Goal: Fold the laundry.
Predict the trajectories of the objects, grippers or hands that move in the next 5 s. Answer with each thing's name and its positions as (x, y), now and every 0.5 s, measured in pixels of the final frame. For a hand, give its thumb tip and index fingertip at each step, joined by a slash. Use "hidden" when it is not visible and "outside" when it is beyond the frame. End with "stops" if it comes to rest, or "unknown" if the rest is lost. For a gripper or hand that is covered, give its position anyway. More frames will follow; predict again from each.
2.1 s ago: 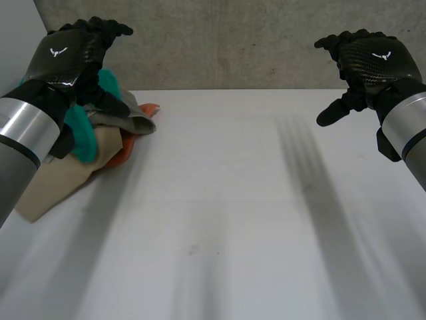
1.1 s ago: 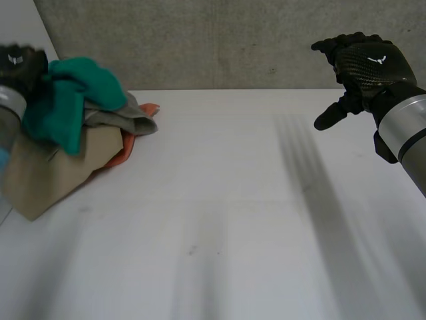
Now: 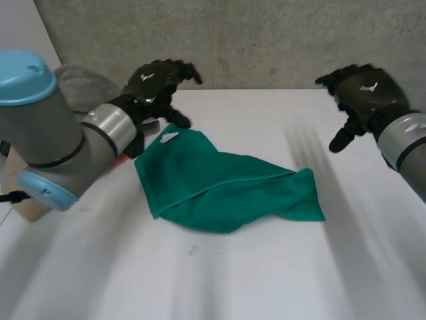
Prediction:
green towel: (223, 183) (223, 183) (219, 164) (215, 140) (218, 133) (226, 138) (234, 143) (233, 130) (278, 145) (255, 65) (253, 165)
left robot hand: (188, 125)/(200, 82) (177, 192)/(189, 158) (159, 144)/(168, 118) (139, 67)/(145, 50) (132, 48)/(136, 35) (132, 66)/(136, 55) (133, 84)/(137, 75) (113, 97)/(115, 86) (135, 97)/(139, 88) outside (138, 171)/(146, 155)
right robot hand: (332, 149)/(316, 82) (311, 195)/(287, 140) (307, 178)/(288, 138) (307, 144)/(297, 121) (312, 141)/(306, 125) (319, 158)/(314, 142) (327, 176)/(322, 160) (418, 127)/(410, 115) (413, 113)/(403, 99) outside (375, 177)/(363, 162)

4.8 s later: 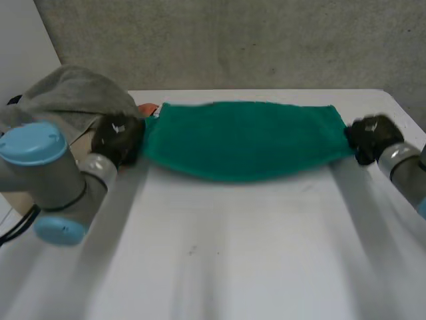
green towel: (248, 138) (261, 207) (258, 193) (256, 187) (253, 189) (247, 192) (245, 194) (247, 194) (226, 197) stops
left robot hand: (138, 148)/(144, 133) (136, 206)/(148, 187) (148, 175)/(165, 134) (154, 169)/(174, 115) (154, 172)/(173, 111) (152, 170)/(171, 105) (151, 168)/(169, 101) (152, 169)/(169, 103) (155, 175)/(171, 111) (191, 204)/(199, 151) (215, 192)/(238, 134)
right robot hand: (358, 157)/(349, 142) (399, 207)/(384, 193) (370, 171)/(352, 134) (378, 191)/(358, 150) (347, 212)/(324, 175) (274, 209)/(244, 171) (238, 207)/(206, 170) (303, 210)/(280, 179) (221, 226)/(184, 189) (244, 219)/(222, 173) (264, 225)/(249, 171)

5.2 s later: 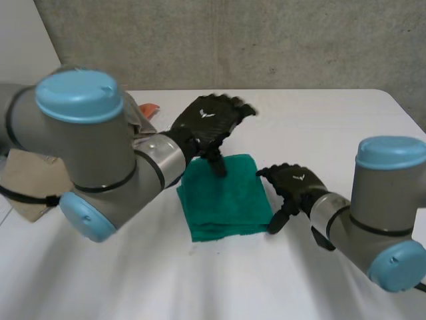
green towel: (226, 197) (225, 195) (295, 170) (366, 146) (394, 136) stops
gray towel: (73, 111) (73, 111) (73, 111) (73, 111) (73, 111) (76, 93) (110, 86) (236, 161) (235, 194) (232, 188) (240, 185)
left robot hand: (222, 175)/(256, 113) (242, 184)/(292, 122) (246, 184)/(296, 120) (249, 183)/(301, 118) (182, 129)/(208, 59) (108, 66)/(117, 17) (95, 42)/(104, 25) (186, 107)/(196, 89) (174, 171)/(182, 141) (171, 159)/(178, 141) (173, 181)/(181, 157)
right robot hand: (271, 231)/(257, 174) (257, 213)/(250, 183) outside outside (378, 136)/(361, 73) (365, 161)/(342, 100) (348, 191)/(321, 132) (348, 187)/(331, 125) (325, 216)/(309, 160) (291, 196)/(281, 173) (312, 176)/(300, 159)

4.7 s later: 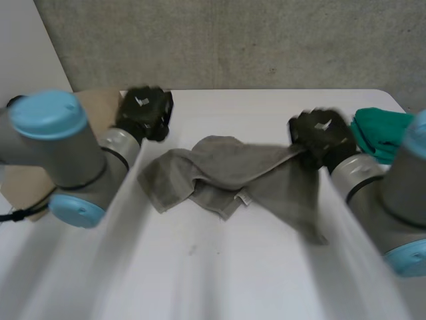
gray towel: (238, 181) (241, 187) (243, 189) (243, 188) (243, 188) (243, 187) (245, 184) (250, 116) (250, 69) (238, 150) (243, 168)
left robot hand: (162, 136)/(168, 121) (180, 211)/(190, 181) (172, 230)/(182, 202) (174, 217)/(183, 193) (175, 205)/(183, 184) (185, 206)/(193, 187) (192, 194)/(199, 177) outside outside (146, 171)/(153, 153) (138, 209)/(148, 189)
right robot hand: (304, 161)/(294, 145) (317, 186)/(304, 169) (322, 187)/(309, 171) (321, 190)/(307, 175) (319, 194)/(306, 179) (320, 193)/(307, 177) (324, 184)/(312, 168) outside outside (315, 180)/(304, 162) (311, 203)/(299, 186)

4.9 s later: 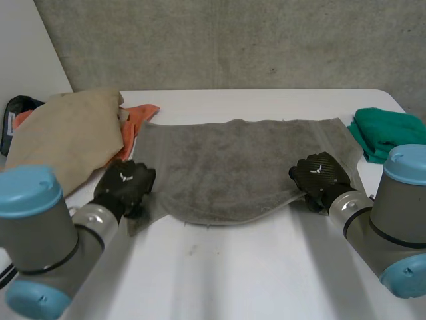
gray towel: (243, 169) (244, 165) (244, 161) (245, 157) (248, 79) (241, 41) (249, 131) (253, 148) (252, 149) (253, 157) (256, 170)
left robot hand: (139, 213)/(149, 193) (136, 193)/(145, 175) (132, 173)/(141, 158) (129, 153)/(136, 140) outside outside (129, 118)/(136, 104) (130, 130)/(137, 116) (123, 134)/(129, 119) (125, 140)/(133, 117) (135, 149)/(146, 110)
right robot hand: (310, 205)/(298, 187) (315, 196)/(303, 179) (321, 188)/(308, 171) (326, 180)/(313, 163) outside outside (330, 160)/(316, 114) (342, 197)/(331, 157) (364, 184)/(355, 163) (372, 169)/(361, 147) (369, 159)/(354, 121)

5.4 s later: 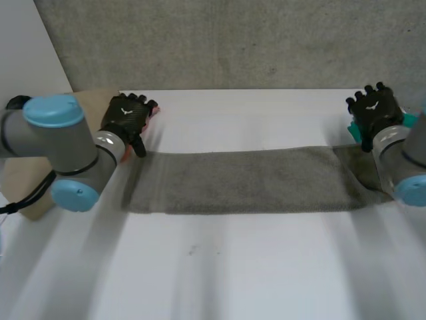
gray towel: (258, 180) (267, 181) (300, 183) (284, 186) (258, 185) (252, 186) (241, 195) (239, 204) (272, 202) (275, 205) (263, 209)
left robot hand: (142, 155)/(156, 104) (146, 172)/(160, 112) (144, 170)/(159, 107) (147, 169)/(160, 104) (170, 160)/(187, 95) (210, 187)/(229, 133) (192, 200)/(207, 146) (183, 196)/(203, 132) (204, 207)/(227, 141) (209, 201)/(232, 134) (201, 178)/(222, 110)
right robot hand: (366, 151)/(349, 101) (387, 205)/(370, 172) outside (361, 146)/(351, 127) (288, 190)/(264, 144) (313, 214)/(293, 173) (279, 202)/(266, 182) (253, 197)/(242, 179) (335, 188)/(322, 169) (325, 186)/(301, 159) (286, 204)/(244, 149)

